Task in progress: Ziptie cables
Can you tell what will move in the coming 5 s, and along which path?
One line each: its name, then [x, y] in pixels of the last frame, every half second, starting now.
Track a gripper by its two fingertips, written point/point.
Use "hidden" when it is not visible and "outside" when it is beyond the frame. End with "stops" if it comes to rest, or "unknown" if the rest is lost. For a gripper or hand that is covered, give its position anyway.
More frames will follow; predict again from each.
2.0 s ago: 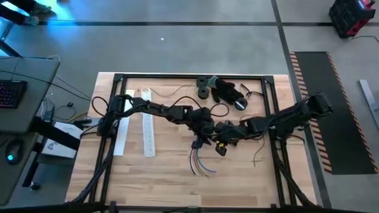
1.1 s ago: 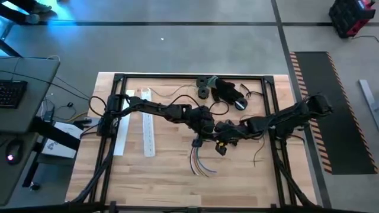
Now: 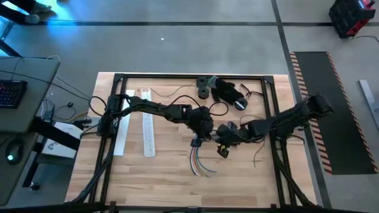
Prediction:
multicolored wire bundle: [207, 150] [207, 150] [207, 150] [207, 150] [207, 150] [207, 150] [207, 150] [207, 150] [208, 151] [211, 154] [214, 157]
black zip tie: [212, 138] [211, 138] [212, 138] [212, 139] [212, 139] [212, 140] [212, 140] [212, 140] [213, 143] [218, 148] [224, 155]
right gripper: [211, 136]/[213, 140] [227, 145]/[226, 152] [217, 137]/[215, 143] [207, 137]/[207, 140] [214, 144]/[214, 147] [221, 151]/[221, 154] [214, 146]/[214, 149] [204, 138]/[204, 141] [212, 144]/[212, 146] [224, 153]/[223, 156] [235, 163]/[233, 165]

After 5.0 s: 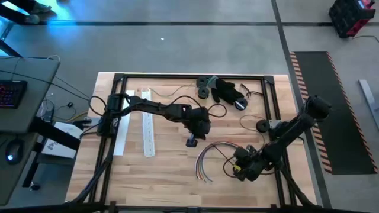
left gripper: [203, 140]/[205, 138] [206, 142]/[210, 141] [211, 148]/[214, 145] [211, 149]/[215, 146] [211, 149]/[214, 147] [211, 148]/[213, 146] [209, 145]/[212, 144] stops
right gripper: [235, 163]/[233, 165] [226, 149]/[225, 160] [220, 150]/[219, 153] [218, 149]/[217, 151] [216, 148]/[216, 151] [217, 148]/[217, 151] [221, 149]/[220, 153] [223, 150]/[222, 156] [220, 153]/[221, 166] [221, 164]/[224, 171] [215, 152]/[217, 160]

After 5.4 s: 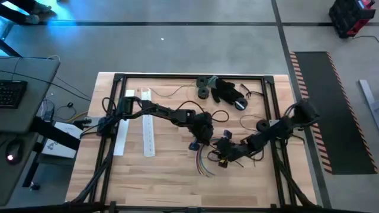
right gripper: [211, 143]/[212, 151] [210, 144]/[211, 149] [210, 144]/[210, 147] [211, 145]/[211, 147] [211, 146]/[212, 148] [215, 148]/[215, 150] [220, 147]/[219, 152] [215, 142]/[215, 150] [209, 142]/[209, 147] [208, 143]/[209, 145] [212, 146]/[213, 148]

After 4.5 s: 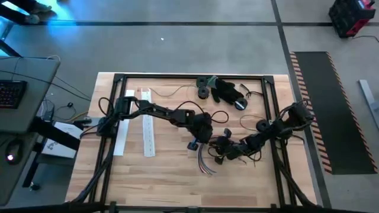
white slotted cable duct: [148, 123] [148, 123] [148, 123] [148, 123] [148, 123] [148, 123] [150, 124] [157, 129] [166, 136] [178, 133] [178, 134]
thin yellowish wire: [172, 91] [172, 91] [172, 91] [172, 91] [172, 91] [172, 91] [174, 91] [185, 96] [196, 108] stops
left gripper: [205, 143]/[207, 142] [204, 144]/[207, 143] [204, 144]/[206, 143] [202, 142]/[208, 139] [184, 134]/[193, 131] [155, 122]/[168, 121] [146, 121]/[155, 121] [155, 126]/[162, 127] [166, 139]/[165, 131] [178, 137]/[177, 129] [179, 140]/[180, 130]
right gripper: [208, 143]/[209, 145] [212, 146]/[213, 148] [216, 149]/[216, 151] [222, 148]/[220, 155] [224, 141]/[220, 149] [222, 129]/[219, 136] [219, 126]/[217, 131] [218, 124]/[217, 130] [219, 114]/[216, 119] [228, 119]/[224, 126] [236, 134]/[233, 144]

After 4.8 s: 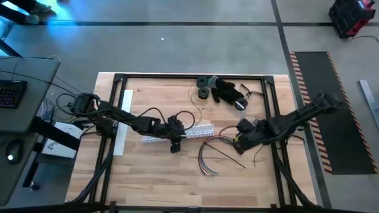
multicolored wire bundle: [216, 151] [216, 151] [215, 154] [214, 155] [216, 153] [220, 154] [225, 159] [226, 161] stops
black zip tie: [225, 155] [225, 155] [222, 159] [220, 165] [216, 169] [218, 161] [231, 165] [237, 172] [237, 172] [228, 176] [224, 179]
left gripper: [178, 138]/[178, 129] [181, 142]/[184, 131] [184, 158]/[189, 147] [192, 171]/[198, 161] [198, 169]/[203, 163] [203, 166]/[206, 162] [206, 166]/[210, 161] [207, 170]/[211, 164] [207, 171]/[210, 167] [209, 168]/[212, 166] [213, 161]/[215, 159]
right gripper: [236, 131]/[232, 142] [237, 139]/[234, 147] [238, 144]/[236, 149] [238, 146]/[236, 149] [237, 144]/[236, 147] [238, 143]/[236, 145] [243, 146]/[241, 150] [248, 149]/[244, 155] [248, 150]/[245, 156] [247, 154]/[244, 159] [248, 149]/[243, 161]

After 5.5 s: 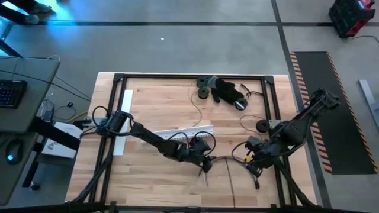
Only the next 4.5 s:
black zip tie: [231, 182] [231, 182] [231, 182] [232, 180] [232, 179] [230, 178] [230, 176] [229, 175] [229, 175] [224, 178]
left gripper: [213, 159]/[216, 157] [209, 163]/[211, 161] [207, 167]/[210, 164] [208, 167]/[211, 165] [208, 168]/[211, 166] [208, 169]/[211, 167] [208, 164]/[213, 161] [207, 162]/[213, 156] [209, 161]/[214, 156] [210, 160]/[216, 156]
right gripper: [248, 149]/[243, 163] [250, 161]/[244, 170] [252, 169]/[246, 175] [251, 169]/[247, 173] [250, 168]/[247, 171] [250, 166]/[248, 169] stops

